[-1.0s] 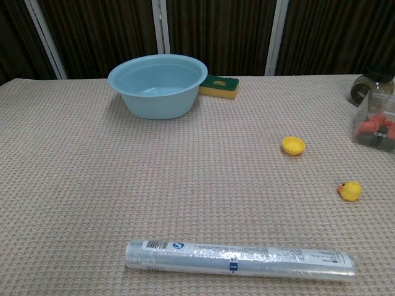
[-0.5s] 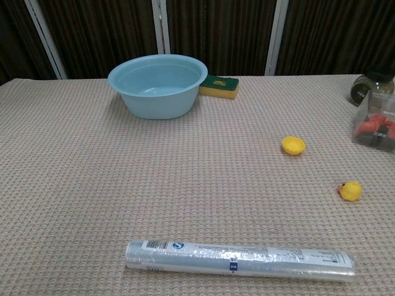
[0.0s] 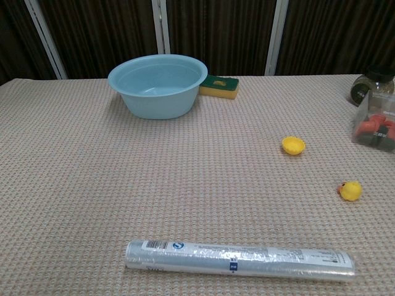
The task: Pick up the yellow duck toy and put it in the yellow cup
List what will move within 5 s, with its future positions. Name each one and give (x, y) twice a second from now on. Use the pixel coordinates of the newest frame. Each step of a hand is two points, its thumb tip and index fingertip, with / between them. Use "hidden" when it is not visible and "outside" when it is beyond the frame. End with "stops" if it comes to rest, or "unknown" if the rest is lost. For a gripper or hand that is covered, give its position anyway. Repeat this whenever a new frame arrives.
yellow duck toy: (350, 191) (350, 191) (350, 191) (350, 191) (350, 191) (350, 191) (350, 191) (349, 189) (347, 186) (338, 180) (314, 165)
right robot hand: outside outside (376, 205)/(346, 142) (368, 206)/(342, 153) (365, 209)/(345, 170) (362, 205)/(345, 170) (353, 204)/(339, 173) (349, 199)/(342, 178) (345, 196)/(340, 178) (337, 190)/(332, 172) (313, 175)/(308, 158)

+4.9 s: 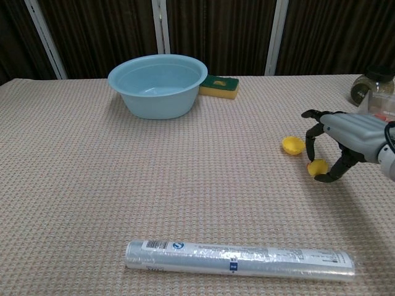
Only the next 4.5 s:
yellow duck toy: (317, 168) (301, 154) (296, 148) (296, 144) (294, 142) (291, 140) (292, 138) stops
right robot hand: (316, 178)/(312, 160) (301, 163)/(296, 147) (295, 157)/(291, 141) (294, 152)/(290, 137) (292, 150)/(288, 135) (289, 150)/(285, 135) (290, 145)/(285, 131) (291, 148)/(282, 129) (296, 142)/(286, 123) (297, 141)/(285, 118)

